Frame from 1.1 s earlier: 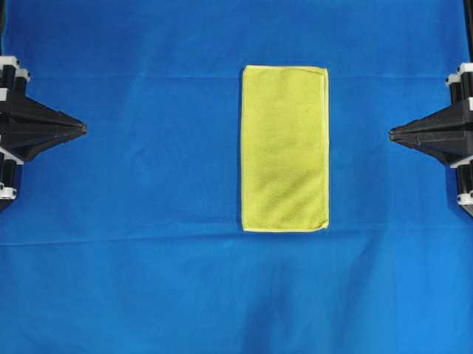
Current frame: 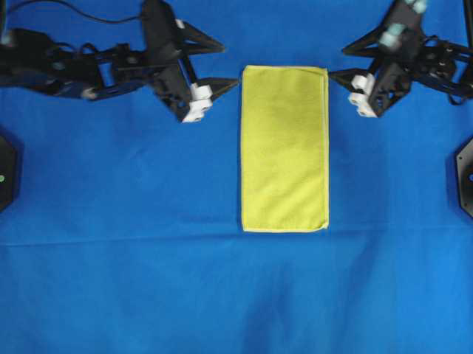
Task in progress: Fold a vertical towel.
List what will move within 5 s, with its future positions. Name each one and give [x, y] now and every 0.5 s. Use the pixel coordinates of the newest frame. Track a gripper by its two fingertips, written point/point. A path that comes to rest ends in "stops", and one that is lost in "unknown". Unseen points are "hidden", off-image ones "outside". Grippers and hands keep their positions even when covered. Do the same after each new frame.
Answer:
yellow towel: [285, 149] [285, 148] [287, 144] [286, 134] [285, 125] [287, 115] [289, 119] [289, 135] [289, 150] stops
robot's left gripper: [224, 43]/[240, 83] [243, 46]/[260, 80] [252, 69]/[255, 77] [256, 70]/[259, 76] [253, 49]/[256, 55] [255, 38]/[257, 44] [250, 36]/[253, 42] [248, 108]/[249, 115] [248, 164]/[248, 170] [249, 167]/[249, 175] [247, 193]/[243, 219]
robot's right gripper: [327, 80]/[348, 44] [312, 84]/[332, 53] [316, 76]/[326, 62] [317, 75]/[325, 63] [320, 59]/[328, 47] [320, 47]/[328, 34] [329, 43]/[338, 29] [338, 115]/[342, 100] [335, 161]/[339, 146] [328, 168]/[332, 153] [329, 212]/[332, 177]

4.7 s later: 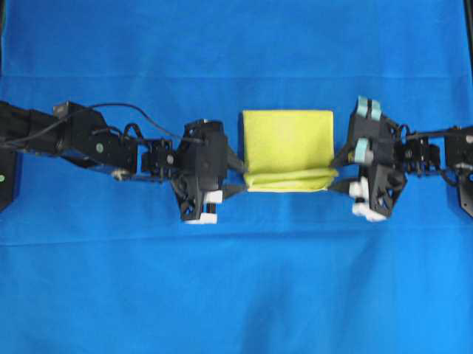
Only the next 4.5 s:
robot's left gripper: [249, 167]/[249, 189] [244, 189]/[240, 216] [213, 159]/[209, 192] [114, 113]/[110, 150] [53, 126]/[49, 158] [49, 129]/[44, 160] stops
robot's right gripper: [327, 192]/[332, 157] [329, 211]/[332, 175] [361, 188]/[358, 144] [425, 157]/[422, 106] [434, 145]/[436, 101] [431, 147]/[433, 104] stops

